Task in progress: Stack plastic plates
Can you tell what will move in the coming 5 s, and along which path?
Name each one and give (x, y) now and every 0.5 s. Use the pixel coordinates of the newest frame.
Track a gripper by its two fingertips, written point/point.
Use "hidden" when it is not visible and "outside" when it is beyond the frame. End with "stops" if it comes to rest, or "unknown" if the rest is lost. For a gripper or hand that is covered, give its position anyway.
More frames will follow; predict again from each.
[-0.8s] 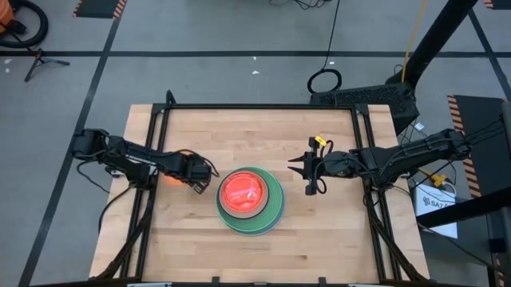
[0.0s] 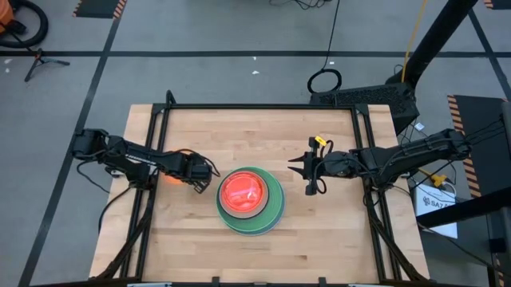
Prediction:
translucent orange plate: (177, 168) (194, 162) (240, 183) (242, 191) stops
robot's left gripper: (192, 175)/(193, 175) (199, 172)/(199, 172) (230, 197)/(230, 197) (237, 209)/(237, 209) (238, 206)/(238, 210) (235, 206)/(234, 211) (218, 185)/(218, 190) (200, 168)/(200, 174) (195, 162)/(195, 167) stops
robot's right gripper: (288, 166)/(289, 162) (288, 166)/(289, 162) (288, 166)/(289, 161) (288, 166)/(289, 161) (288, 166)/(289, 161) (288, 171)/(288, 166) (301, 168)/(301, 163) (319, 166)/(319, 161) (327, 165)/(327, 160) (324, 165)/(325, 160) (321, 165)/(322, 161)

